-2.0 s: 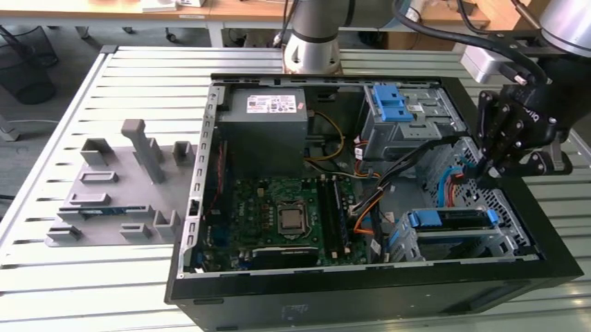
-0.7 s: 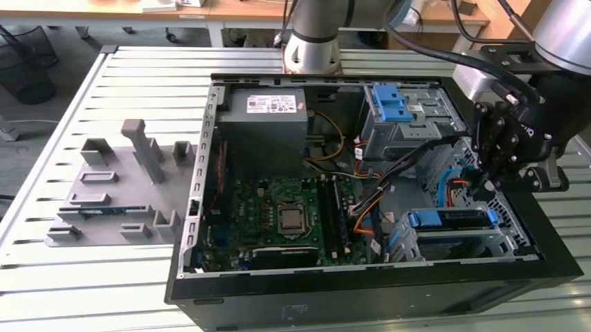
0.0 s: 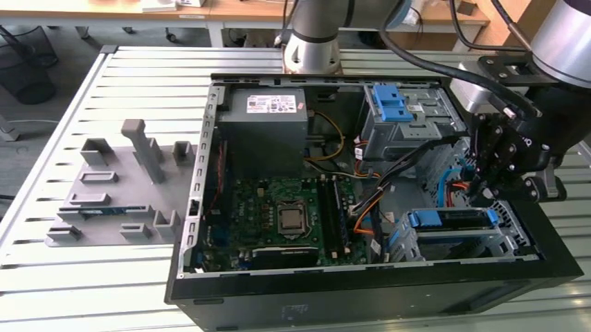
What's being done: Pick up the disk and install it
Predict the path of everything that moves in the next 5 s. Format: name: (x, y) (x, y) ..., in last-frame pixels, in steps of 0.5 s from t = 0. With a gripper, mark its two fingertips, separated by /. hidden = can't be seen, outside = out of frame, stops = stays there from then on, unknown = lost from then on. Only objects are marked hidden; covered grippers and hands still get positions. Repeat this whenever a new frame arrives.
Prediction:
gripper: (473, 197)/(475, 201) (470, 199)/(472, 203) (467, 199)/(469, 203) (466, 200)/(467, 204) (465, 203)/(467, 207) stops

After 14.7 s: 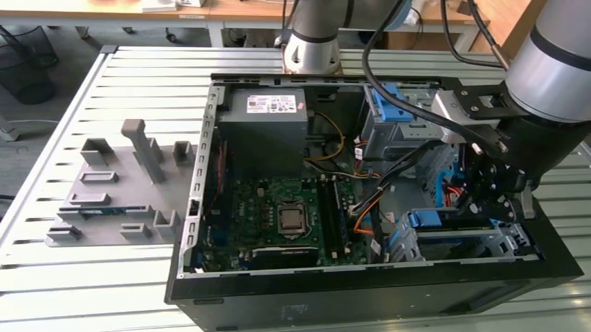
gripper: (462, 209)/(464, 214) (461, 210)/(462, 215) (460, 210)/(462, 215) (461, 206)/(465, 216) (463, 204)/(467, 213) (466, 208)/(466, 208) (469, 208)/(469, 208) (471, 208)/(471, 208) stops

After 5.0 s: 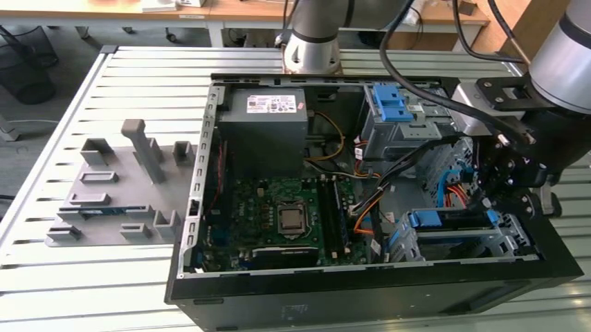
gripper: (475, 208)/(475, 208) (483, 207)/(483, 208) (484, 206)/(484, 207) (491, 198)/(492, 199) (497, 190)/(498, 190) (490, 187)/(490, 188) (488, 181)/(488, 182) (484, 179)/(484, 180) (476, 178)/(476, 179) (473, 173)/(473, 173) (469, 173)/(469, 174)

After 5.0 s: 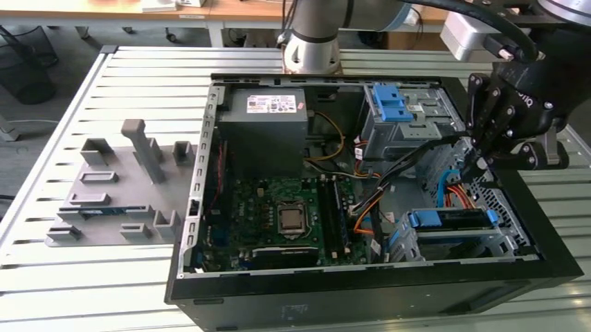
gripper: (469, 173)/(469, 174) (468, 172)/(468, 173) (464, 168)/(467, 174) (462, 166)/(467, 177) (460, 167)/(465, 178) (458, 169)/(463, 179) (457, 170)/(462, 180) (457, 174)/(459, 178) (456, 173)/(458, 178) (454, 173)/(456, 177) (452, 179)/(454, 183)

